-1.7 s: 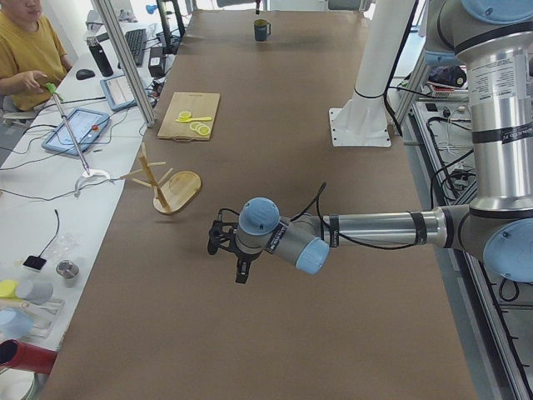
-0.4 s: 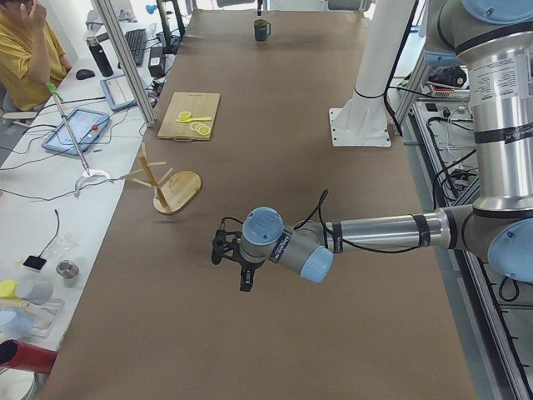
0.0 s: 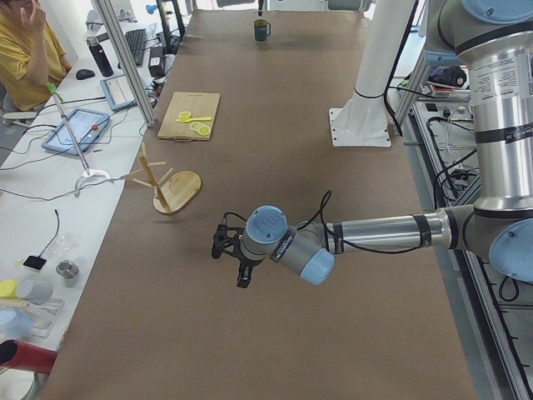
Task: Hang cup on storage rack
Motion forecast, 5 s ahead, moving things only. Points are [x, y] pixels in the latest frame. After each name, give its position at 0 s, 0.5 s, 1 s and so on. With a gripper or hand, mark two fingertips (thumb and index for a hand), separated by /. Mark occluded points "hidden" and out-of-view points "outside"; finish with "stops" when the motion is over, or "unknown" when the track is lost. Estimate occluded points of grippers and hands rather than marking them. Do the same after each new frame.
dark teal mug: [262, 30] [262, 30] [262, 30] [262, 30] [262, 30] [261, 30] [259, 30] [256, 31] [240, 42] [246, 67] [252, 92]
human hand on the left: [22, 9]/[34, 1] [24, 11]/[36, 2] [37, 28]/[48, 24] [53, 48]/[60, 48] [68, 67]/[73, 73] stops
human hand on the right: outside outside outside outside outside outside outside [100, 22]/[105, 25] [100, 20]/[105, 20] [86, 30]/[94, 29] [71, 41]/[82, 39]
robot's left gripper: [241, 279]/[246, 251] [239, 276]/[246, 248] [236, 270]/[242, 242] [235, 268]/[241, 240] [235, 267]/[240, 239] [235, 265]/[240, 237] [236, 265]/[241, 237] [236, 262]/[241, 234] [231, 245]/[234, 217] [226, 235]/[230, 207] [226, 234]/[230, 206]
robot's right gripper: [259, 17]/[260, 12] [261, 16]/[262, 10] [262, 18]/[263, 12] [257, 22]/[258, 16] [259, 24]/[260, 18] [259, 26]/[260, 21] [260, 25]/[260, 24] [255, 25]/[255, 24] [239, 36]/[239, 35] [239, 65]/[239, 65] [249, 90]/[249, 89]

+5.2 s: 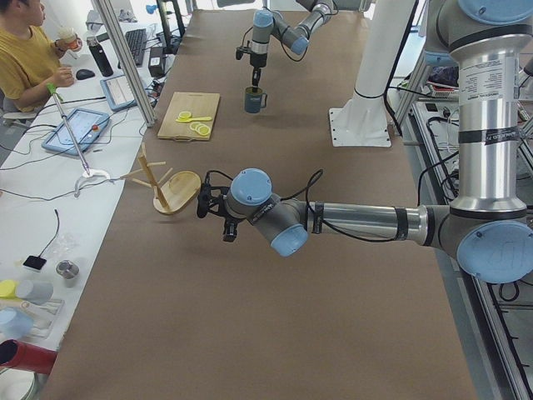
dark teal mug: [254, 100] [259, 107] [263, 114] [266, 118] [266, 118] hidden hidden [266, 118] stops
human hand on the right: [66, 44]/[78, 42] [65, 44]/[78, 41] [64, 43]/[78, 40] [64, 42]/[77, 39] [64, 42]/[77, 39] [70, 35]/[81, 31] [81, 28]/[90, 24] [95, 22]/[101, 21] [99, 22]/[104, 22] [90, 34]/[95, 35] [75, 51]/[81, 52]
robot's left gripper: [226, 233]/[230, 205] [226, 230]/[231, 203] [227, 229]/[233, 202] [228, 225]/[234, 199] [223, 185]/[230, 160] [214, 141]/[225, 119] [221, 109]/[234, 91] [247, 105]/[258, 89] [260, 112]/[269, 98] [265, 121]/[274, 108] [267, 123]/[276, 110]
robot's right gripper: [252, 95]/[252, 95] [260, 105]/[260, 104] [263, 109]/[263, 108] [261, 108]/[262, 102] [251, 85]/[254, 78] [244, 69]/[246, 61] [238, 60]/[239, 52] [233, 55]/[233, 46] stops

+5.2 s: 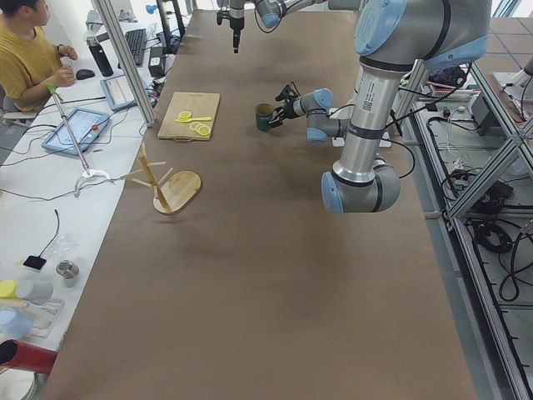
robot's left gripper: [267, 123]/[276, 111] [267, 126]/[276, 114] [268, 124]/[277, 112] [269, 120]/[278, 109] [270, 115]/[278, 103] [269, 117]/[278, 105] [269, 116]/[277, 104] [265, 116]/[273, 105] [261, 118]/[269, 107] [258, 119]/[265, 108] [258, 118]/[264, 108]

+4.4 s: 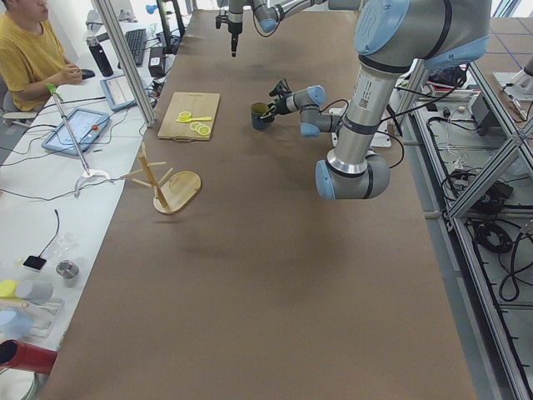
dark teal mug: [260, 116] [258, 112] [256, 109] [251, 105] [229, 100] [215, 105] [203, 109] [193, 113] [181, 117] [170, 120] [160, 124]
robot's left gripper: [258, 119]/[266, 108] [258, 118]/[264, 108] [258, 117]/[264, 107] [250, 108]/[258, 97] [228, 106]/[235, 92] [212, 118]/[216, 101] [211, 119]/[210, 100] [200, 123]/[196, 104] [184, 126]/[175, 108] [175, 131]/[163, 117] [170, 136]/[157, 124]

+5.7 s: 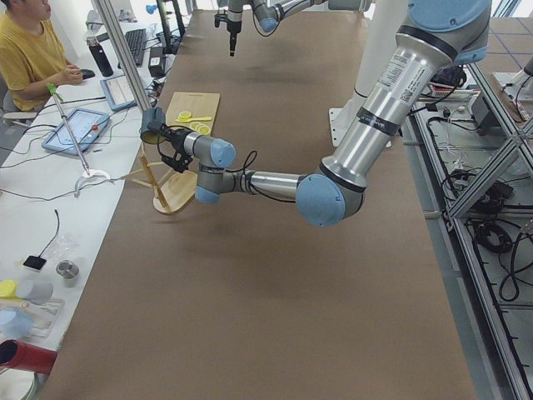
dark teal mug: [152, 126] [151, 127] [150, 129] [149, 130] [149, 132] [150, 137] [151, 141] [152, 142] [152, 144] [148, 150] [145, 152]
robot's left gripper: [164, 137]/[150, 126] [162, 137]/[148, 126] [160, 138]/[146, 127] [160, 139]/[146, 128] [159, 142]/[145, 131] [161, 149]/[147, 138] [162, 153]/[147, 144] [162, 156]/[147, 147] [164, 158]/[149, 149] [167, 156]/[150, 145] [171, 149]/[153, 137]

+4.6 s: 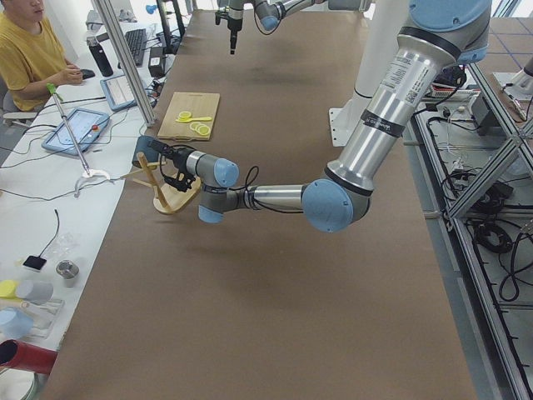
human hand on the left: [74, 66]/[81, 70] [74, 66]/[81, 70] [73, 65]/[79, 70] [67, 61]/[74, 65] [62, 57]/[68, 61] [49, 64]/[54, 71] [43, 77]/[45, 84] [29, 48]/[36, 46] [13, 15]/[24, 4] [16, 10]/[28, 2] [19, 6]/[32, 0]
robot's left gripper: [167, 155]/[150, 144] [173, 147]/[156, 136] [188, 151]/[175, 133] [189, 174]/[190, 149] [172, 195]/[182, 170] [156, 220]/[170, 197] [164, 242]/[176, 216] [188, 240]/[194, 214] [216, 247]/[222, 221] [226, 263]/[235, 237] [228, 274]/[239, 248]
robot's right gripper: [230, 56]/[231, 48] [230, 55]/[231, 47] [226, 47]/[227, 39] [224, 36]/[224, 27] [224, 25]/[225, 16] [229, 17]/[229, 7] [234, 15]/[234, 5] [240, 15]/[240, 6] [243, 17]/[243, 9] stops

